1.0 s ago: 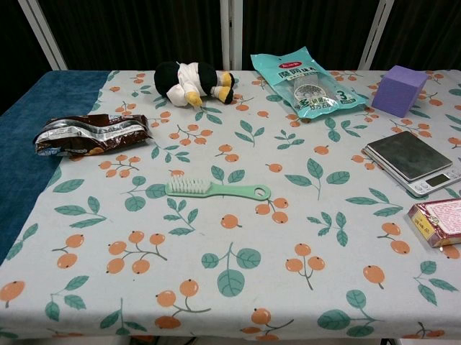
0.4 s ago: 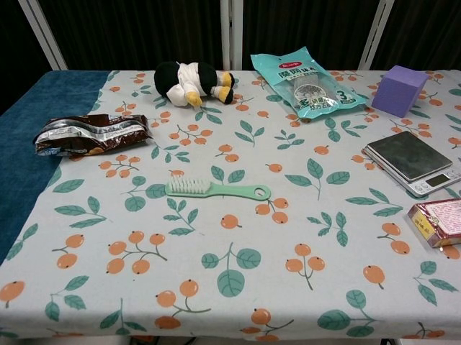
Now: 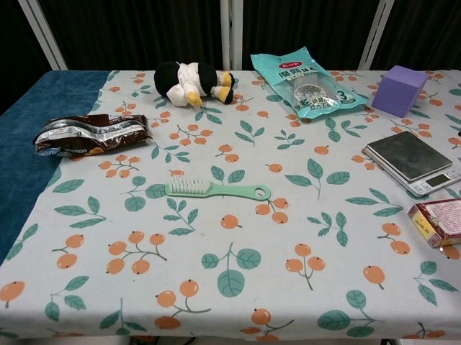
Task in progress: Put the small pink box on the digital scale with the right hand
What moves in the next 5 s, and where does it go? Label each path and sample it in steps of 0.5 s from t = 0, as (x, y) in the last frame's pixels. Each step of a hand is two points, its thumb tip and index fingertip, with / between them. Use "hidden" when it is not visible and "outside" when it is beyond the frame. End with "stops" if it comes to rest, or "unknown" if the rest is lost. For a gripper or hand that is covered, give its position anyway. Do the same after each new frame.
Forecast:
small pink box: (452, 221) (452, 221) (452, 221) (452, 221) (452, 221) (452, 221) (452, 221) (452, 221) (450, 219) (453, 223) (454, 174)
right robot hand: outside (460, 188)/(447, 173) (460, 193)/(428, 182) (460, 196)/(423, 186) (459, 200)/(420, 188) (460, 186)/(426, 173) (460, 179)/(439, 157) (460, 202)/(450, 162) (460, 228)/(448, 185) (460, 236)/(439, 201) (460, 189)/(439, 156)

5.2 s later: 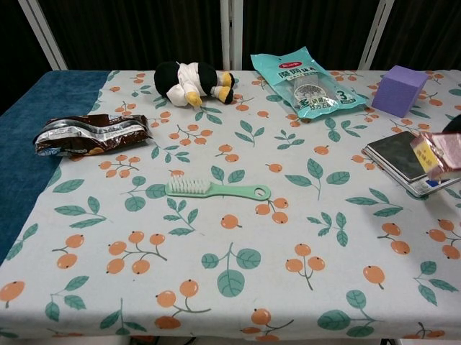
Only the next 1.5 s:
small pink box: (454, 155) (427, 134) (423, 143) (423, 148)
right robot hand: (460, 171)/(440, 138) (440, 149)/(411, 120) (435, 158)/(402, 114) outside

